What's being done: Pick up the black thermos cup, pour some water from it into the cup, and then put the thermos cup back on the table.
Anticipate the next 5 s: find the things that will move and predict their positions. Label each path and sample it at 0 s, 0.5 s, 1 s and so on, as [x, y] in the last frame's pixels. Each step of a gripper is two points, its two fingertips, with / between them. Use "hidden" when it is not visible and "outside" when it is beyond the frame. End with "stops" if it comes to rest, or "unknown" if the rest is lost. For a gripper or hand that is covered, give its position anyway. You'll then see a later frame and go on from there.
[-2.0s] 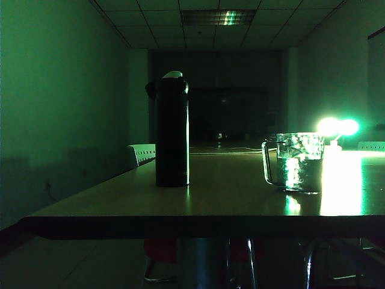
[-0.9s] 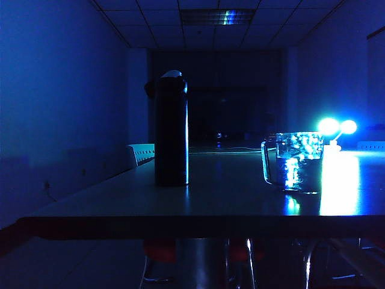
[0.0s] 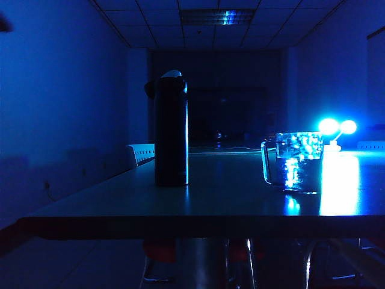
black thermos cup: [171, 129] [171, 129] [171, 129] [171, 129] [171, 129] [172, 129] [174, 129] [176, 129] [177, 129] [177, 129] [179, 118]
robot's left gripper: [3, 30]/[3, 30] [74, 48]/[74, 48] [112, 92]/[143, 78] [129, 114]/[158, 104] [147, 134]/[174, 127] [161, 134]/[188, 128] [169, 143]/[196, 137] [171, 139]/[195, 134] [173, 138]/[193, 134] [173, 138]/[193, 134] [169, 129]/[192, 129]

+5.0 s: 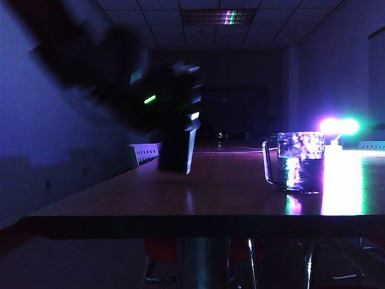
black thermos cup: [179, 118] [213, 106] [228, 108] [235, 109] [236, 109] [239, 111] [235, 113] [227, 116] [232, 118] stops
robot's left gripper: [169, 129]/[192, 129] [196, 106]/[219, 114] [220, 104]/[241, 120] [223, 106]/[242, 125] [224, 106]/[243, 125] [228, 104]/[243, 127] [230, 103]/[238, 129] [219, 106]/[226, 133] [229, 105]/[231, 132] [229, 102]/[228, 130] [229, 100]/[226, 128]

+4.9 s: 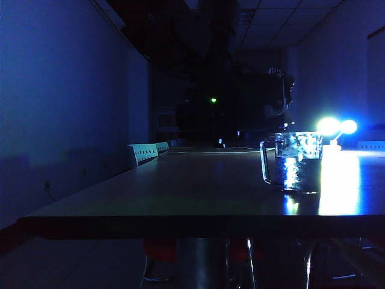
black thermos cup: [232, 116] [230, 113] [237, 111] [239, 110] [239, 110] stops
robot's left gripper: [230, 101]/[228, 129] [230, 97]/[225, 125] [239, 93]/[232, 121] [240, 91]/[231, 119] [240, 90]/[232, 119] stops

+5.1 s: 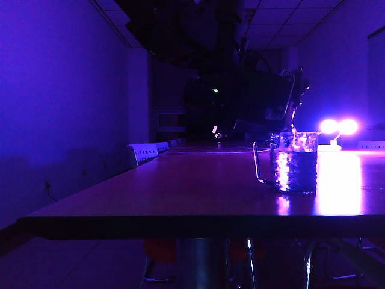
black thermos cup: [239, 107] [239, 106] [239, 106] [240, 105] [241, 102] [243, 97] [243, 97] [206, 95] [204, 94] [207, 93] [212, 98]
robot's left gripper: [241, 88]/[230, 116] [242, 88]/[230, 115] [242, 87]/[230, 115] [242, 87]/[230, 114] [242, 86]/[230, 113] [242, 78]/[237, 107] [233, 80]/[244, 106] [189, 88]/[211, 103] [186, 89]/[209, 102] [188, 90]/[213, 100] [205, 105]/[232, 106]

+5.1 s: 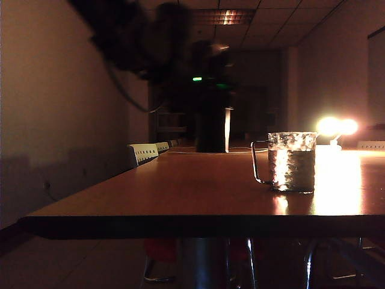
black thermos cup: [213, 99] [202, 105] [205, 112] [207, 120] [210, 128] [213, 130] stops
robot's left gripper: [203, 108]/[228, 105] [200, 114]/[223, 110] [199, 122]/[222, 119] [199, 128]/[222, 125] [200, 136]/[224, 133] [200, 134]/[230, 130] [198, 129]/[229, 125] [193, 98]/[196, 97] outside outside outside

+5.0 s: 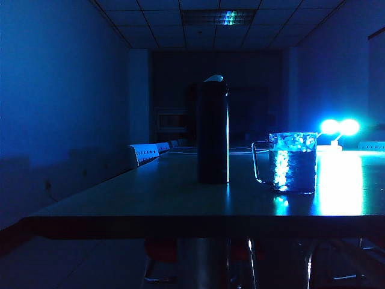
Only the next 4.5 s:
robot's left gripper: outside [14, 58]/[14, 58] outside outside outside stops

